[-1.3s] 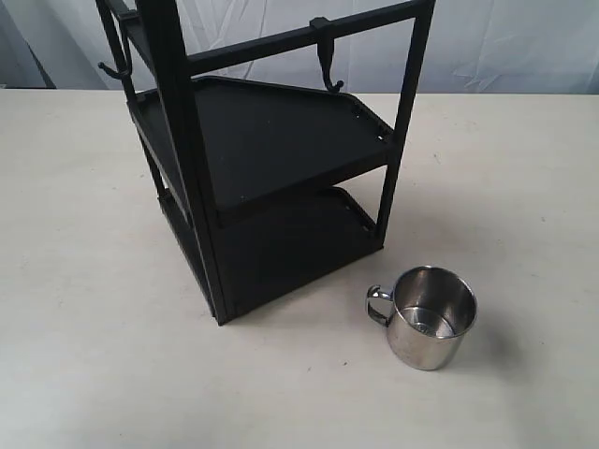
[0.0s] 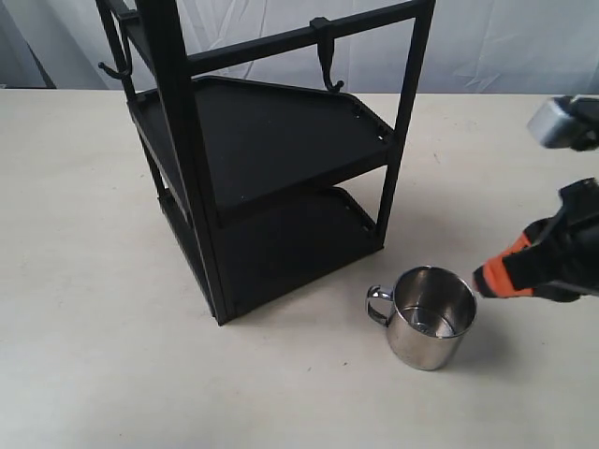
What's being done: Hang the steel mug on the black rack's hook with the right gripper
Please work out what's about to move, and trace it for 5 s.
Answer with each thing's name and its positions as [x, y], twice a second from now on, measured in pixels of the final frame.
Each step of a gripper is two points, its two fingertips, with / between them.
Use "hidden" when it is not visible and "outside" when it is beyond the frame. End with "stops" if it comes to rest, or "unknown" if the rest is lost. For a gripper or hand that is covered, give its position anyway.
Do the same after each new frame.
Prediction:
steel mug: [427, 317] [427, 317] [429, 321] [392, 278] [387, 204] [384, 164] [361, 138] [341, 152] [353, 149] [348, 143] [346, 140]
robot's right gripper: [486, 280]/[486, 280] [431, 341]/[460, 305] [414, 359]/[437, 334] [382, 286]/[384, 285] [393, 189]/[393, 188] [395, 157]/[396, 157] [367, 111]/[368, 111] [345, 151]/[346, 152] [353, 190]/[364, 186] [349, 182]/[361, 180] [346, 180]/[364, 176]

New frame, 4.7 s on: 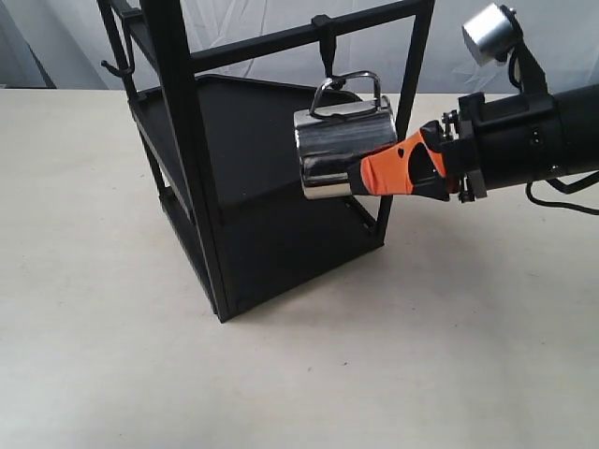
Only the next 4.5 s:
robot's right gripper: [348, 180]/[363, 177] [347, 176]/[368, 171] [357, 158]/[383, 148] [395, 146]/[430, 130] [490, 149]/[491, 149] [549, 118]/[550, 118] outside outside stops

